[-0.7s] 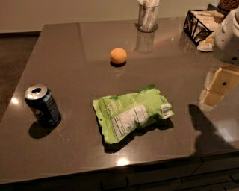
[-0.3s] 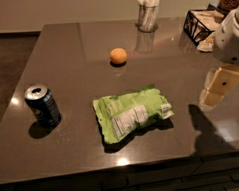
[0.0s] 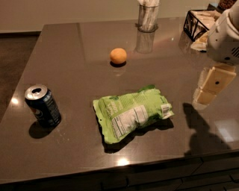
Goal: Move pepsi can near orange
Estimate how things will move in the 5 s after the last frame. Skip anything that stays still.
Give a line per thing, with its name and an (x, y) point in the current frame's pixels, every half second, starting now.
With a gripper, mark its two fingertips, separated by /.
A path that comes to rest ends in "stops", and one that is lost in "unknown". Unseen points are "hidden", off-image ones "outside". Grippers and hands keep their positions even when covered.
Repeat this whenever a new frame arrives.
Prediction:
white gripper with yellow fingers: (198, 106)/(193, 47) (175, 103)/(173, 46) (150, 101)/(150, 48) (125, 102)/(127, 52) (100, 104)/(106, 55) (94, 105)/(100, 55) (70, 107)/(78, 57) (48, 113)/(57, 62) (37, 121)/(46, 70) (31, 126)/(40, 79) (29, 112)/(35, 91)

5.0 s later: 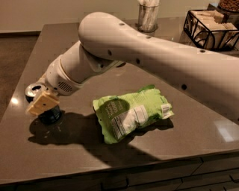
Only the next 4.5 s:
blue Pepsi can: (44, 104) (56, 89) (69, 77) (83, 67) (100, 63) (109, 60) (118, 57) (123, 58) (127, 58) (130, 57)
white gripper with yellow fingers: (29, 112)/(35, 91) (41, 95)/(48, 76) (54, 79)/(62, 63) (70, 68)/(78, 54) (87, 62)/(94, 49) (97, 59)/(103, 47) (107, 56)/(113, 45) (112, 56)/(118, 46) (116, 56)/(122, 46) (118, 56)/(124, 45)

